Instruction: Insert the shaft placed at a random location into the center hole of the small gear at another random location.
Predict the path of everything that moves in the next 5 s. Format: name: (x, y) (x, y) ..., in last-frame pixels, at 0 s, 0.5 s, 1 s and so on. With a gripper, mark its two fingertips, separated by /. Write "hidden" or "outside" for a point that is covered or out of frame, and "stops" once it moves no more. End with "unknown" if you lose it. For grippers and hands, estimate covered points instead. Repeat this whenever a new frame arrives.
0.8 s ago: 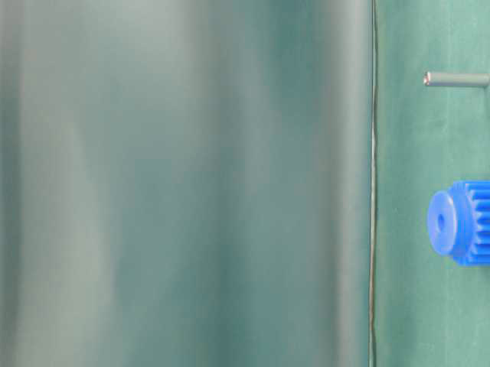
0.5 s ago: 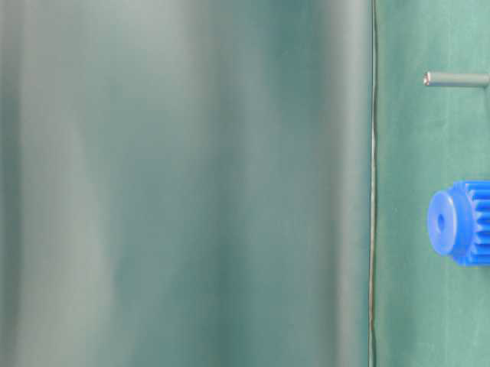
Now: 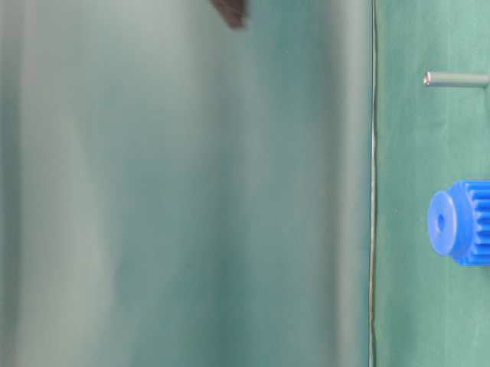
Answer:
silver metal shaft: (456, 80) (456, 80) (456, 80) (457, 80) (433, 84) (398, 100) (396, 162) (397, 216) (399, 225) (409, 226) (403, 223)
black robot gripper: (240, 25)/(234, 27) (370, 70)/(350, 71) (431, 90)/(407, 89) (433, 94)/(418, 93) (405, 100)/(397, 99) (368, 115)/(362, 114) (365, 179)/(359, 176) (364, 233)/(359, 229) (366, 243)/(361, 238) (377, 245)/(371, 240) (371, 242)/(365, 237)

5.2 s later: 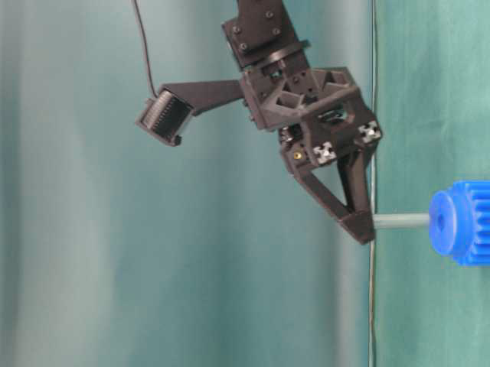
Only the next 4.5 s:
silver metal shaft: (399, 221) (399, 221) (432, 222) (460, 219) (465, 219) hidden hidden hidden (465, 219) (465, 219)
black robot gripper: (367, 240)/(361, 236) (366, 239)/(361, 235) (402, 240)/(395, 235) (430, 237)/(422, 232) (435, 237)/(427, 232) (443, 240)/(416, 225) (410, 208)/(386, 196) (377, 175)/(357, 168) (354, 146)/(336, 142) (359, 131)/(341, 128)

